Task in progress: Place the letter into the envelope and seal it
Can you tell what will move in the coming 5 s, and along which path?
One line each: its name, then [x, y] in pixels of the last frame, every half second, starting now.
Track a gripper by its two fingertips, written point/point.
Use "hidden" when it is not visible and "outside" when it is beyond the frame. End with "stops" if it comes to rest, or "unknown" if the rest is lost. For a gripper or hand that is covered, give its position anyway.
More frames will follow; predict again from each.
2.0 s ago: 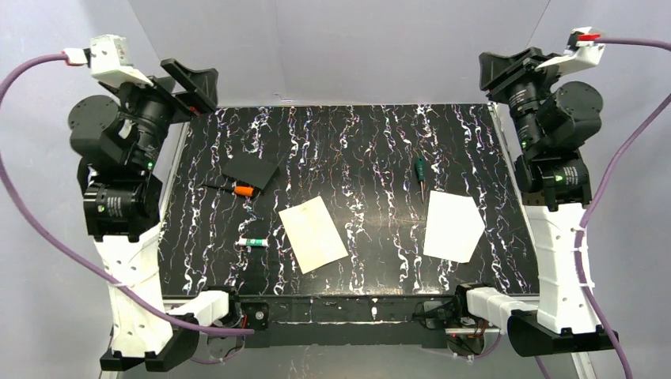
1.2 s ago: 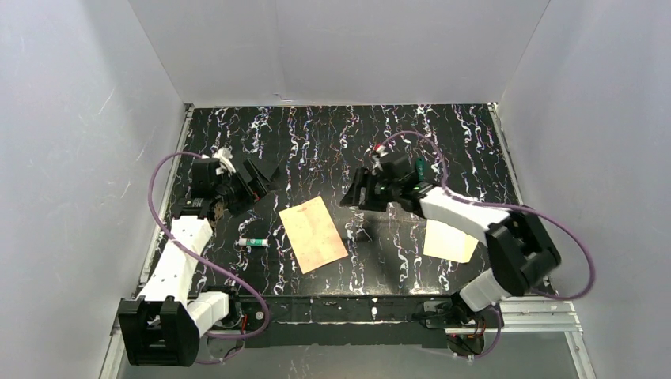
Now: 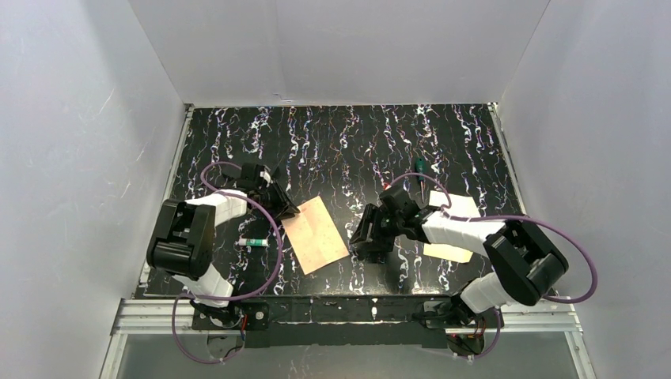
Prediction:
tan paper letter: [313, 235] [322, 243] [327, 251] [327, 251] [331, 249] [329, 246] [341, 185] [343, 154] [338, 175] [333, 191] [326, 192]
robot's left gripper: [295, 214]/[298, 211] [298, 226]/[300, 223] [299, 239]/[301, 235] [303, 241]/[304, 238] [303, 241]/[305, 237] [300, 241]/[304, 233] [274, 174]/[292, 163] [282, 139]/[302, 150] [304, 155]/[313, 177] [308, 173]/[314, 186] [311, 173]/[311, 173]
robot's right gripper: [350, 241]/[366, 249] [342, 256]/[357, 265] [357, 253]/[369, 266] [347, 250]/[358, 262] [346, 236]/[359, 248] [356, 241]/[356, 241] [351, 166]/[351, 166] [347, 145]/[347, 145] [346, 168]/[346, 168] [342, 172]/[342, 172] [337, 174]/[339, 165]

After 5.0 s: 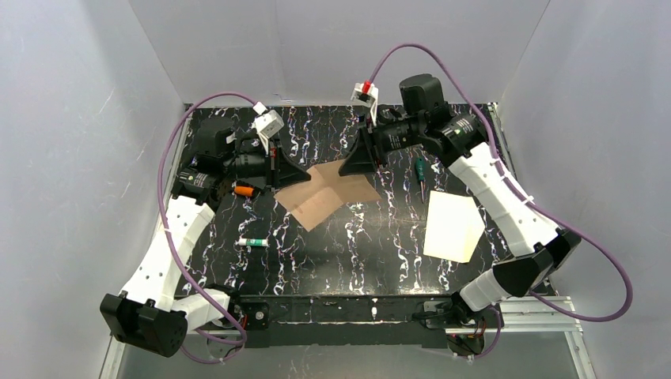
tan paper letter: [326, 194] [318, 170] [318, 179] [317, 184] [318, 176] [318, 134] [312, 100] [306, 93] [302, 94] [299, 94] [302, 104]
robot's left gripper: [311, 175]/[311, 175] [316, 146]/[316, 147] [317, 152]/[317, 153] [318, 161]/[318, 161] [314, 142]/[317, 161] [233, 103]/[270, 108] [285, 122]/[307, 128] [285, 107]/[292, 109] [290, 106]/[290, 106] stops
robot's right gripper: [338, 172]/[339, 166] [327, 169]/[329, 157] [331, 151]/[335, 139] [326, 169]/[326, 164] [322, 164]/[322, 164] [331, 122]/[331, 122] [326, 86]/[326, 86] [322, 84]/[322, 84] [316, 83]/[316, 83] [334, 71]/[346, 74] [322, 69]/[335, 68]

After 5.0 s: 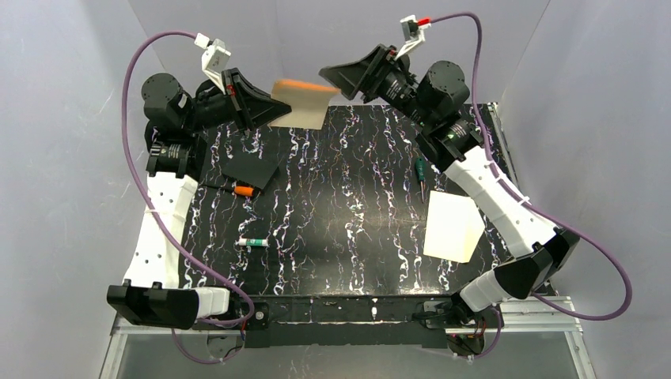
tan paper letter: [302, 104] [301, 114] [302, 120] [313, 106] [324, 92] [323, 144] [324, 185] [325, 188] [322, 183] [310, 192] [311, 196]
robot's left gripper: [291, 105]/[291, 106] [292, 113]/[292, 113] [291, 115]/[291, 116] [291, 108]/[291, 108] [275, 93]/[285, 105] [275, 108]/[288, 118] [317, 162]/[319, 167] [318, 179]/[318, 180] [315, 177]/[315, 177] [304, 188]/[304, 188] [305, 191]/[305, 191]
robot's right gripper: [321, 70]/[335, 69] [311, 112]/[316, 104] [313, 109]/[313, 106] [315, 107]/[315, 107] [339, 81]/[339, 81] [330, 131]/[330, 131] [328, 169]/[328, 169] [328, 173]/[328, 173] [333, 164]/[341, 159] [432, 194]/[454, 204] [440, 206]/[466, 216]

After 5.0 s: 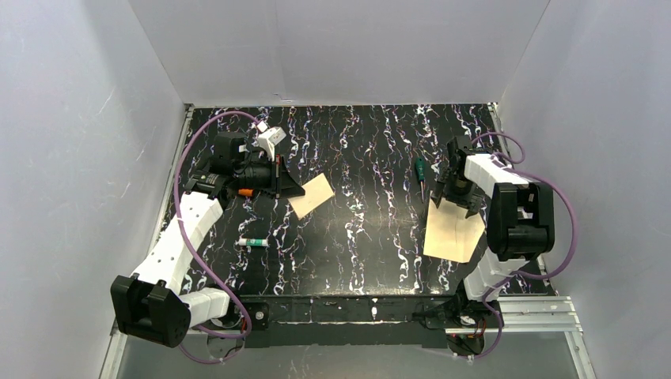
tan paper letter: [311, 196] [310, 196] [305, 196] [290, 180] [294, 165] [300, 146] [306, 128] [321, 126] [349, 150] [362, 182] [361, 188]
cream envelope: [453, 226] [443, 234] [420, 251] [360, 223] [346, 203] stops
robot's left gripper: [305, 191]/[305, 191] [304, 194]/[304, 194] [300, 191]/[300, 191] [284, 177]/[285, 177] [288, 164]/[288, 164] [298, 134]/[298, 134] [299, 120]/[299, 119] [299, 123]/[299, 121] [300, 167]/[310, 154] [308, 201]/[319, 192] [314, 200]/[322, 194]
robot's right gripper: [440, 207]/[466, 216] [430, 218]/[454, 229] [400, 233]/[424, 243] [346, 203]/[367, 215] [328, 163]/[347, 179] [325, 137]/[332, 150] [321, 122]/[320, 126] [316, 122]/[316, 122] [364, 165]/[364, 165] [368, 185]/[368, 185] [364, 186]/[364, 186]

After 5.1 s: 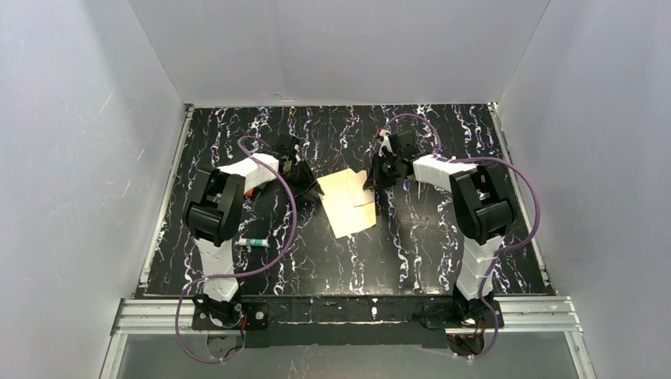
cream envelope: [346, 202] [345, 204] [347, 203] [349, 201] [354, 199] [361, 197] [356, 204] stops
robot's left gripper: [315, 200]/[322, 194] [319, 199]/[324, 195] [319, 199]/[326, 194] [323, 198]/[327, 195] [323, 198]/[327, 195] [325, 195]/[330, 191] [339, 195]/[343, 192] [334, 210]/[336, 209] [333, 195]/[340, 191] [327, 202]/[337, 198] [330, 203]/[335, 201]
robot's right gripper: [364, 187]/[364, 187] [357, 193]/[357, 193] [349, 190]/[358, 191] [355, 189]/[355, 189] [350, 183]/[360, 186] [360, 182]/[370, 185] [353, 196]/[368, 200] [362, 195]/[369, 197] [366, 191]/[370, 192] [364, 195]/[368, 196] [355, 193]/[357, 193]

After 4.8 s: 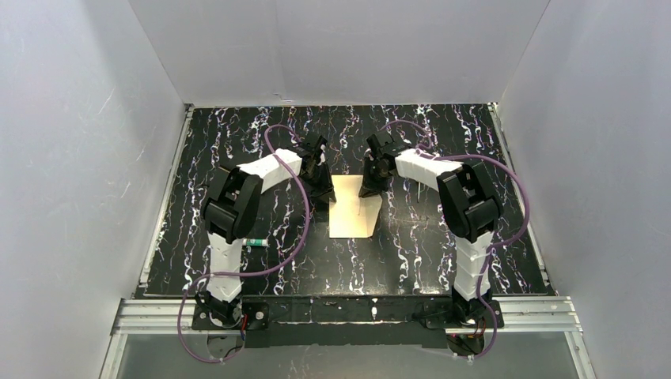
green and white glue stick: [253, 242] [253, 242] [253, 242] [253, 242] [253, 242] [253, 242] hidden hidden hidden [308, 131] [308, 124]
robot's left gripper: [329, 202]/[334, 201] [329, 202]/[334, 201] [327, 200]/[337, 196] [330, 193]/[336, 191] [326, 189]/[334, 186] [272, 158]/[302, 150] [203, 151]/[240, 140] [207, 158]/[244, 148] [225, 155]/[259, 144] [297, 158]/[315, 148] [311, 146]/[320, 138]
robot's right gripper: [360, 195]/[362, 195] [351, 189]/[358, 191] [353, 184]/[362, 187] [348, 183]/[356, 186] [349, 175]/[357, 179] [326, 180]/[339, 177] [251, 249]/[261, 229] [254, 239]/[256, 234] [296, 177]/[300, 177] [307, 127]/[308, 130] [307, 122]/[307, 125]

